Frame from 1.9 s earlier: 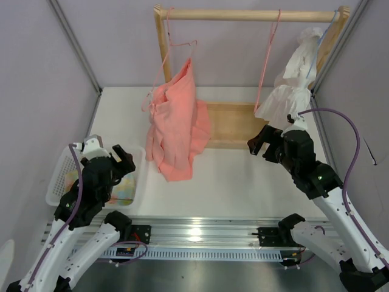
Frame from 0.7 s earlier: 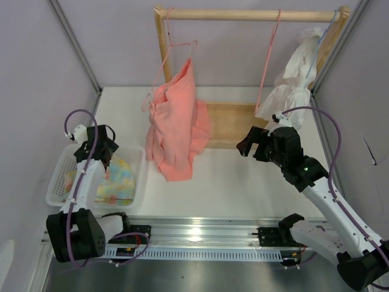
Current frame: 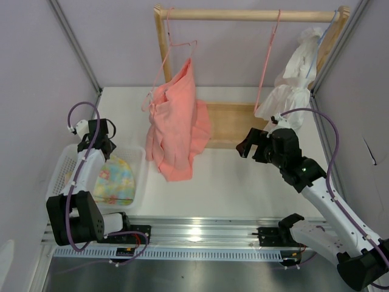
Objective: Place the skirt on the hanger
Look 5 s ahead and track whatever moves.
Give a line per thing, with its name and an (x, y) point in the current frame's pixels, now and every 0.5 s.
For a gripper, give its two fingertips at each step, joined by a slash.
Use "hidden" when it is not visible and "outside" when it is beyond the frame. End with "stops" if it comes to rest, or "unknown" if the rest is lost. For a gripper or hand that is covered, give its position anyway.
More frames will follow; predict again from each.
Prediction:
floral skirt: (100, 181) (100, 181) (110, 175) (125, 166) (153, 174) (198, 176) (214, 179) (222, 181) stops
robot's left gripper: (98, 158)/(106, 150) (104, 158)/(104, 157) (98, 134)/(98, 134) (120, 129)/(120, 129) (148, 131)/(148, 131) (192, 119)/(192, 119) (223, 117)/(223, 117) (221, 169)/(226, 171) (213, 155)/(227, 161) (199, 142)/(213, 146) (199, 142)/(209, 144)
robot's right gripper: (238, 146)/(257, 150) (238, 148)/(257, 152) (237, 146)/(257, 150) (238, 132)/(258, 136) (238, 130)/(259, 134) (240, 129)/(261, 133) (244, 128)/(265, 133) (250, 139)/(272, 145) (244, 156)/(264, 162) (233, 163)/(251, 167) (252, 177)/(253, 178)

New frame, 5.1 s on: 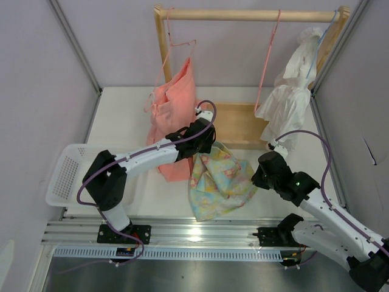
floral skirt: (222, 181) (222, 181) (222, 181) (222, 181) (222, 181) (221, 180) (214, 141) (216, 155) (213, 147) (225, 116) (233, 108)
pink wire hanger: (267, 64) (267, 64) (267, 64) (267, 64) (267, 64) (267, 64) (267, 64) (267, 64) (267, 64) (260, 61) (260, 60)
robot's left gripper: (198, 143)/(208, 145) (192, 146)/(202, 149) (187, 146)/(198, 148) (190, 139)/(201, 141) (187, 150)/(195, 151) (191, 148)/(191, 148) (188, 107)/(188, 107) (174, 129)/(174, 129) (177, 116)/(177, 116) (186, 72)/(186, 72) (189, 66)/(189, 66)
robot's right gripper: (253, 178)/(254, 178) (255, 180)/(256, 180) (254, 180)/(256, 181) (255, 181)/(256, 181) (255, 180)/(256, 180) (257, 175)/(257, 175) (269, 129)/(269, 129) (276, 134)/(276, 134) (276, 117)/(276, 117) (284, 78)/(284, 78) (293, 67)/(293, 67)

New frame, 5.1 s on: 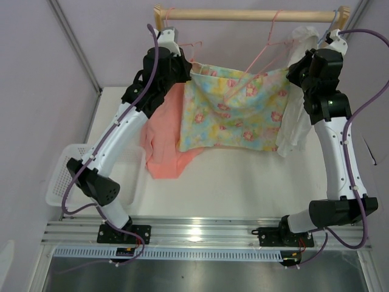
floral skirt: (234, 108) (232, 120) (228, 144) (226, 154) stops
pink wire hanger: (260, 60) (262, 60) (268, 63) (272, 66) (262, 64) (269, 63) (264, 63) (269, 61) (269, 62) (265, 63) (265, 65)
robot's left gripper: (190, 65)/(190, 65) (189, 91)/(189, 91) (182, 147)/(182, 147) (186, 161)/(188, 162) (172, 170)/(181, 172) (196, 149)/(206, 153) (230, 64)/(247, 66) (252, 60)/(273, 60) (241, 66)/(262, 66) (225, 72)/(245, 72) (210, 78)/(229, 80)
robot's right gripper: (293, 66)/(293, 66) (288, 95)/(288, 95) (276, 146)/(276, 146) (269, 156)/(278, 164) (270, 155)/(278, 163) (267, 147)/(276, 154) (263, 148)/(271, 154) (263, 152)/(272, 157) (270, 117)/(281, 120) (266, 64)/(280, 67) (269, 39)/(284, 42)

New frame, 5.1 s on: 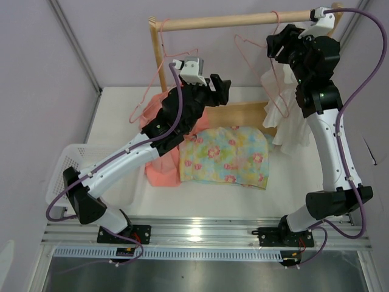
pink wire hanger: (265, 65) (251, 64) (227, 65) (231, 66) (226, 63) (227, 63) (226, 55) (225, 74) (222, 117) (228, 172) (231, 177)
robot's left gripper: (210, 79)/(229, 81) (208, 84)/(227, 86) (196, 78)/(216, 79) (200, 63)/(221, 62) (216, 45)/(238, 47) (232, 41)/(237, 42) (236, 33)/(236, 33) (236, 41)/(236, 41) (226, 103)/(226, 103) (237, 160)/(237, 160) (242, 167)/(242, 167)
robot's right gripper: (269, 37)/(284, 39) (246, 41)/(250, 41) (227, 45)/(230, 45) (225, 48)/(245, 48) (273, 62)/(293, 69) (296, 79)/(316, 86) (291, 86)/(311, 91) (288, 89)/(307, 93) (281, 103)/(300, 107) (269, 147)/(284, 150) (263, 173)/(275, 179)

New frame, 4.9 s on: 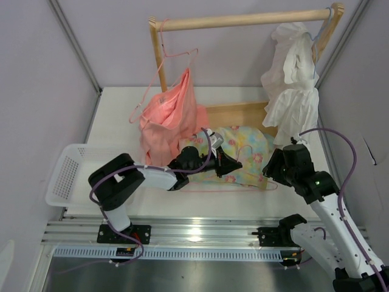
floral skirt: (225, 156) (225, 156) (225, 156) (225, 156) (225, 156) (225, 155) (229, 159) (233, 161) stops
pink wire hanger: (231, 177) (231, 178) (230, 179) (229, 179) (229, 178) (229, 178) (228, 175) (229, 172) (231, 170) (234, 167) (232, 161)
robot's left gripper: (242, 165)/(242, 165) (241, 166)/(241, 166) (239, 167)/(239, 167) (239, 167)/(239, 167) (238, 166)/(238, 166) (237, 165)/(237, 165) (234, 161)/(234, 161) (231, 158)/(231, 158) (234, 156)/(234, 156) (239, 152)/(239, 152) (235, 146)/(235, 146)
robot's right gripper: (264, 170)/(277, 175) (261, 182)/(269, 186) (260, 184)/(266, 187) (260, 186)/(268, 191) (260, 184)/(267, 188) (265, 181)/(266, 181) (276, 175)/(276, 175) (282, 175)/(282, 175) (282, 172)/(283, 174) (273, 169)/(283, 178) (269, 169)/(280, 177)

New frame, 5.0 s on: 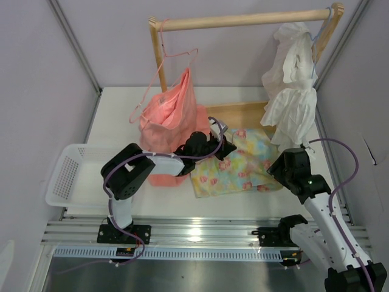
floral skirt: (235, 163) (235, 163) (236, 163) (235, 161) (231, 155) (224, 155) (218, 155) (216, 155) (217, 153) (215, 149) (217, 141)
pink wire hanger: (232, 161) (236, 157) (240, 155) (235, 151) (230, 142) (222, 136) (216, 133) (213, 128) (214, 124) (211, 122) (215, 110)
robot's left gripper: (235, 147)/(235, 147) (240, 143)/(240, 143) (247, 142)/(247, 142) (238, 134)/(238, 134) (232, 128)/(232, 128) (226, 124)/(226, 124) (218, 121)/(218, 121) (215, 116)/(215, 116) (214, 110)/(214, 110) (212, 112)/(212, 112) (219, 101)/(219, 101)
robot's right gripper: (270, 169)/(281, 177) (266, 170)/(276, 178) (266, 170)/(274, 176) (274, 158)/(282, 164) (277, 150)/(289, 159) (264, 148)/(276, 153) (259, 148)/(269, 151) (265, 148)/(265, 148) (274, 149)/(274, 149) (269, 145)/(280, 149) (271, 133)/(281, 137)

